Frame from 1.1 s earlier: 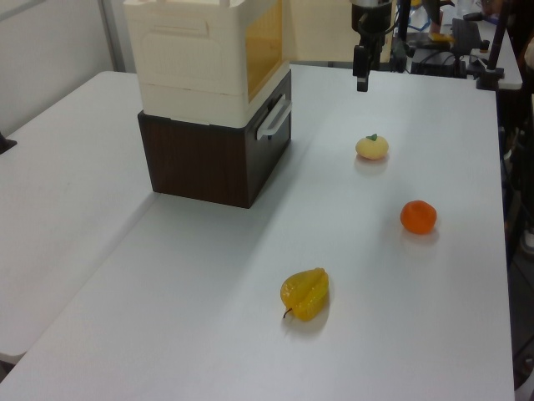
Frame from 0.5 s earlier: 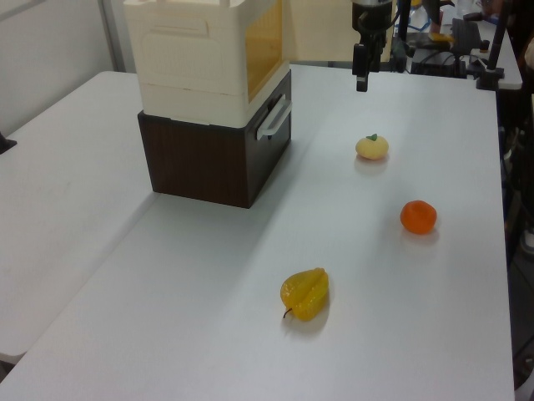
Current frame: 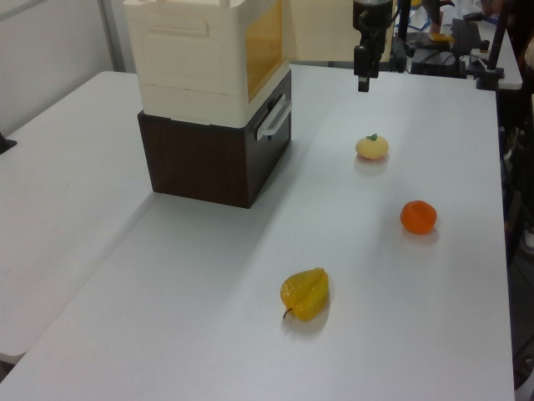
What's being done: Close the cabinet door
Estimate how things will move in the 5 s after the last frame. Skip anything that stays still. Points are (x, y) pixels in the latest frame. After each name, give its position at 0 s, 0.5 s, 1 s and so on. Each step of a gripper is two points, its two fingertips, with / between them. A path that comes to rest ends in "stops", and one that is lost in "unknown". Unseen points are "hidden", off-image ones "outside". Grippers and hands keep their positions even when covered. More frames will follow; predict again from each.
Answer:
cream cabinet door: (341, 28) (341, 28) (341, 28) (341, 28) (341, 28) (341, 28) (341, 29) (337, 37) (313, 46) (269, 52) (267, 51)
gripper: (373, 78)/(364, 91) (369, 87)/(369, 88) (369, 62)/(369, 62) (376, 5)/(376, 5) outside outside outside (356, 9)/(356, 9) (324, 26)/(324, 26) (276, 34)/(276, 34) (277, 39)/(277, 39)

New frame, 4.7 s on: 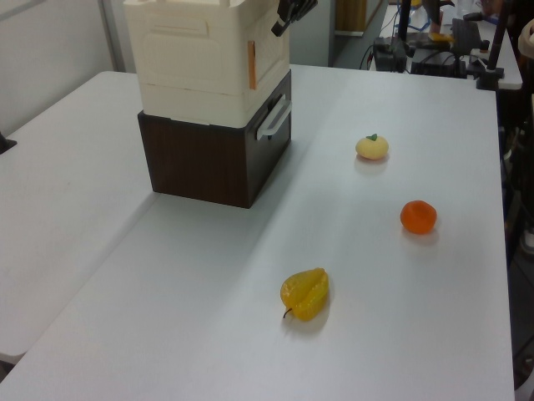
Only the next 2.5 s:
gripper: (276, 34)/(276, 34) (285, 51)/(284, 51) (340, 74)/(339, 74) (378, 84)/(378, 84) (384, 75)/(380, 84) (389, 63)/(382, 82)

